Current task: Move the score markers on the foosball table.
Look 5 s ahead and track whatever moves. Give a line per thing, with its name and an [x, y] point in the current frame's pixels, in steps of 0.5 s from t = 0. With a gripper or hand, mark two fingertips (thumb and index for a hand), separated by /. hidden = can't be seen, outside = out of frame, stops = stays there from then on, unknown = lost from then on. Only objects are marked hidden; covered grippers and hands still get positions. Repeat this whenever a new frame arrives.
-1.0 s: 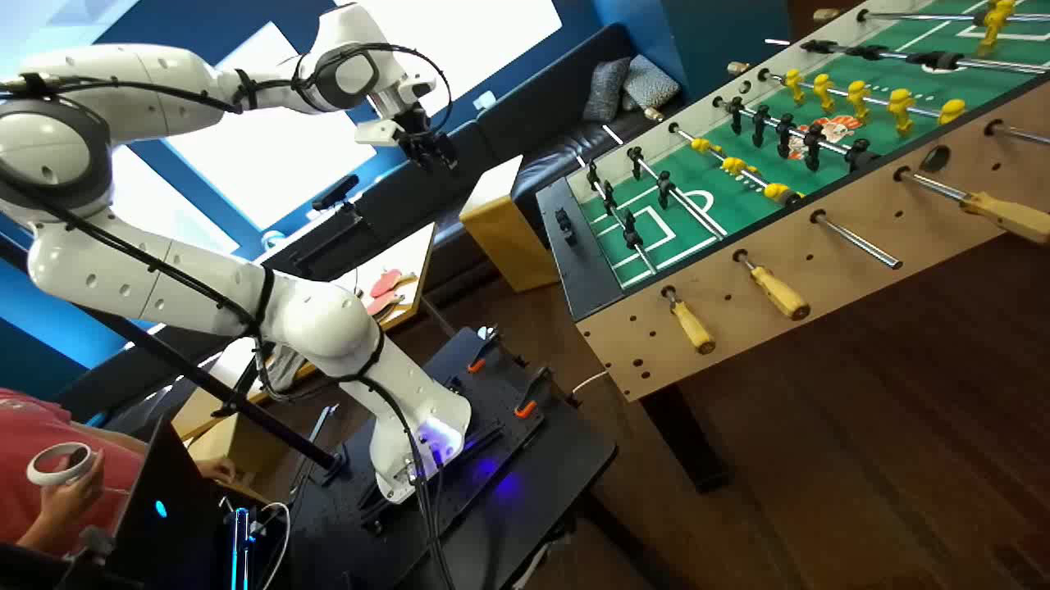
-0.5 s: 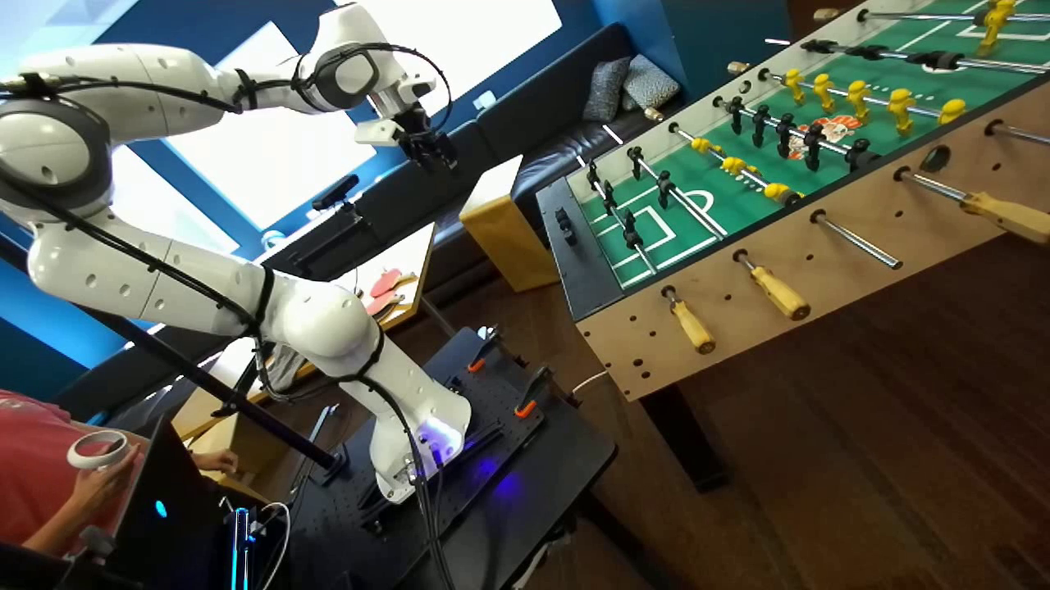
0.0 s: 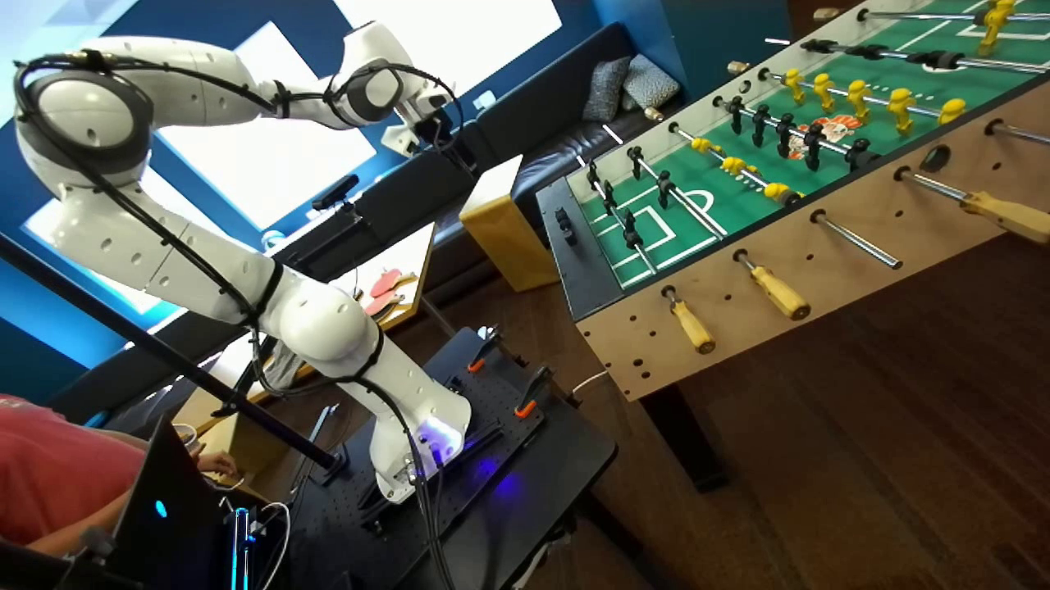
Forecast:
VR controller with white ring: [177, 442] [204, 444] [208, 442] [210, 446] [197, 447] [187, 450] [190, 456] [193, 462] [200, 467] stops
human hand on the left: [180, 446]/[202, 446] [204, 446]/[227, 449] [208, 444]/[231, 447] [210, 448]/[234, 451] [198, 450]/[219, 454] [188, 453]/[208, 456] [191, 459]/[211, 461] [193, 465]/[215, 465] [199, 470]/[221, 469] [202, 473]/[223, 476] [200, 478]/[222, 483]
gripper: [477, 175]/[460, 168] [505, 185]/[494, 175] [519, 190]/[511, 180] [522, 189]/[518, 184] [524, 186]/[524, 185] [531, 189]/[531, 189] [541, 197]/[541, 197] [545, 203]/[545, 203] [549, 206]/[549, 206] [557, 207]/[556, 206] [561, 207]/[560, 206]

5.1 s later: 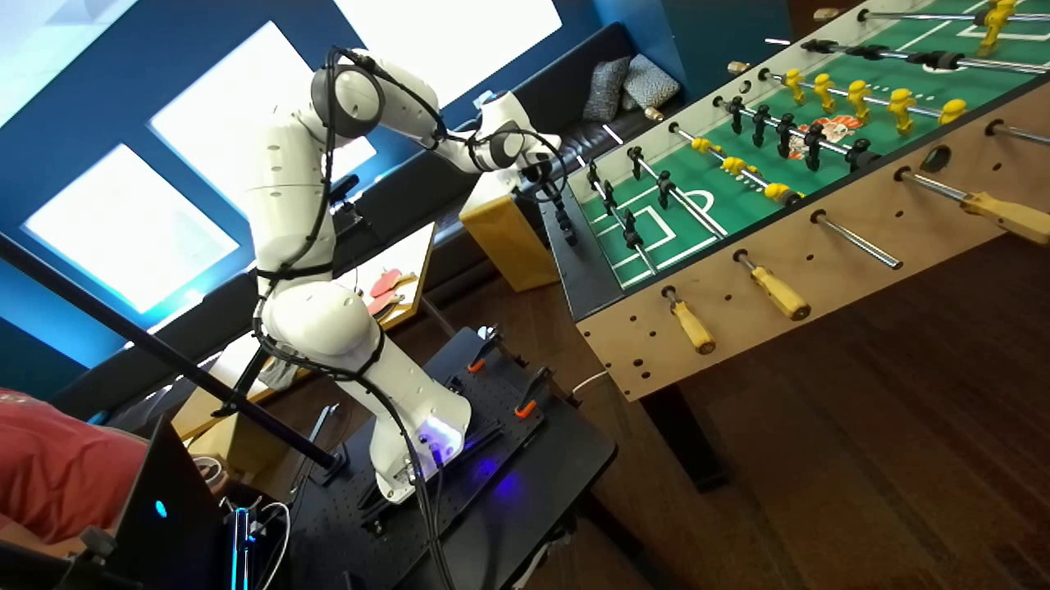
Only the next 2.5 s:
VR controller with white ring: [203, 475] [196, 481] hidden hidden [120, 518] [102, 495]
human hand on the left: [200, 479]/[221, 483] outside outside outside [116, 521]/[134, 517] [103, 498]/[130, 490]
gripper: [561, 206]/[561, 206] [567, 208]/[567, 208] [570, 211]/[570, 211] [571, 213]/[571, 213] stops

